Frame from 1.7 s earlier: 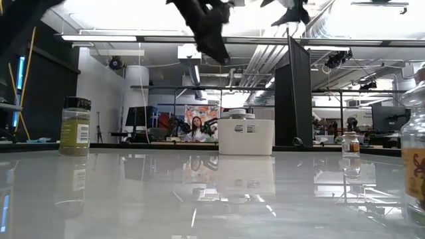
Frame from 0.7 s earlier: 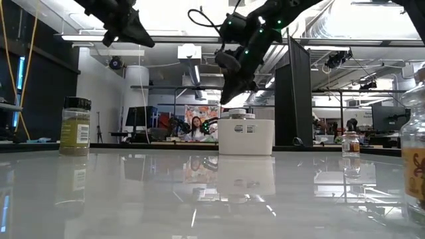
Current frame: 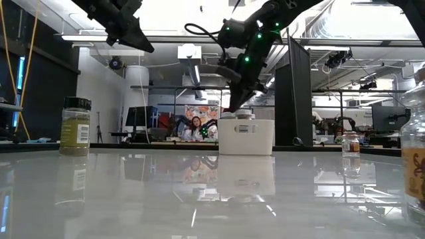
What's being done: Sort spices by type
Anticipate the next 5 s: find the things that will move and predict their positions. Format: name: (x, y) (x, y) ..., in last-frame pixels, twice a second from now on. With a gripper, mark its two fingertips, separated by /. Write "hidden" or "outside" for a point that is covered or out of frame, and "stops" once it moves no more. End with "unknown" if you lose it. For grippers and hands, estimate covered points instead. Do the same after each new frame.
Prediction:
robot's right gripper: (232, 113)/(232, 113) (235, 112)/(235, 112) (242, 108)/(242, 108) (253, 114)/(253, 114) (252, 114)/(252, 114) (257, 115)/(257, 115) (254, 133)/(254, 133) (254, 132)/(254, 132) (251, 131)/(251, 131) (245, 127)/(245, 127) (254, 117)/(254, 117)

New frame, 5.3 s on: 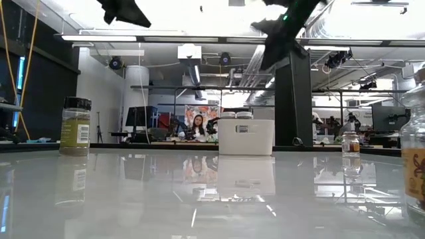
green-label spice bottle with black cap: (75, 126) (75, 126) (75, 126) (75, 126) (75, 126) (102, 93) (59, 30) hidden hidden hidden hidden
robot's left gripper: (151, 26)/(151, 26) (117, 40)/(117, 37) (84, 71)/(77, 60) (88, 99)/(77, 93) (86, 115)/(74, 111) (92, 109)/(84, 107) outside outside outside outside outside
robot's right gripper: (262, 70)/(262, 70) (273, 59)/(274, 60) (266, 60)/(277, 67) (262, 72)/(273, 78) (261, 74)/(272, 80) (260, 74)/(273, 81) (257, 70)/(271, 78) (256, 65)/(268, 73) stops

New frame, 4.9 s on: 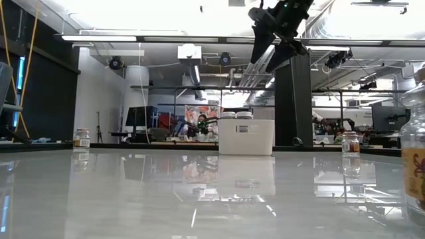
green-label spice bottle with black cap: hidden hidden hidden hidden hidden hidden hidden hidden (296, 129) (219, 129) (204, 128)
robot's left gripper: outside outside outside (159, 0)/outside (162, 3)/outside (163, 5)/outside (163, 7)/outside (163, 7)/outside (163, 7)/outside (163, 7)/outside (173, 36)/(166, 15)
robot's right gripper: (253, 64)/(267, 72) (253, 64)/(267, 72) (303, 66)/(315, 73) (395, 80)/outside outside outside outside (402, 103)/(402, 103) (309, 111)/(309, 111) (234, 130)/(234, 130) (258, 74)/(258, 74)

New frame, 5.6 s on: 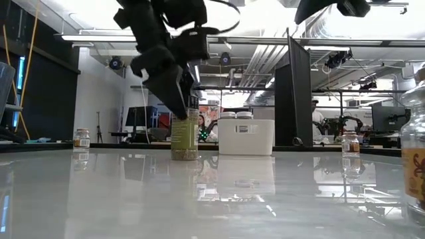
robot's left gripper: (194, 119)/(185, 120) (191, 104)/(187, 102) outside outside outside outside (95, 31)/(93, 24) (98, 86)/(111, 91) (94, 112)/(104, 115) (96, 117)/(96, 117) (86, 119)/(86, 119)
robot's right gripper: (296, 25)/(296, 25) (294, 36)/(294, 36) (292, 43)/(292, 44) (291, 48)/(291, 48) (292, 47)/(292, 47) (293, 47)/(293, 47) (280, 40)/(280, 40) (278, 48)/(278, 48) (279, 63)/(279, 63) (282, 76)/(282, 76) (281, 76)/(281, 76)

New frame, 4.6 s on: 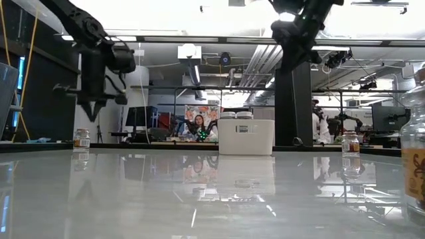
small glass jar with orange label: (82, 139) (82, 139) (88, 139) (122, 140) (182, 140) (244, 143) (306, 147) (361, 150) (387, 151) (389, 151) (323, 103)
robot's left gripper: (93, 119)/(93, 119) (84, 120)/(84, 120) (85, 127)/(85, 127) (120, 132)/(120, 132) (188, 123)/(188, 123) (251, 56)/(251, 56) (181, 37)/(181, 37) (164, 76)/(164, 76) (169, 77)/(169, 77) (186, 59)/(186, 59) (210, 9)/(211, 6)
robot's right gripper: (282, 76)/(282, 76) (281, 76)/(281, 76) (281, 75)/(281, 75) (281, 75)/(281, 75) (280, 75)/(280, 75) (276, 71)/(276, 71) (292, 61)/(292, 61) (393, 123)/(399, 126) (383, 138)/(411, 140) (377, 160)/(404, 160) (311, 108)/(327, 115)

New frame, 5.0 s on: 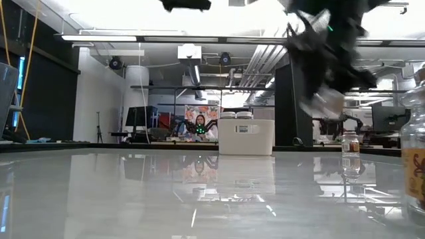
small glass jar with orange label: (323, 103) hidden hidden hidden hidden hidden hidden hidden (373, 131) (364, 138) (355, 145)
robot's left gripper: (210, 9)/(211, 6) outside/(197, 3) outside outside outside outside outside outside (199, 34)/(199, 34) (196, 29)/(196, 29) (196, 27)/(196, 27)
robot's right gripper: (311, 108)/(327, 115) outside outside outside outside outside outside outside (256, 12)/(266, 25) (319, 83)/(322, 84) (330, 101)/(342, 101)

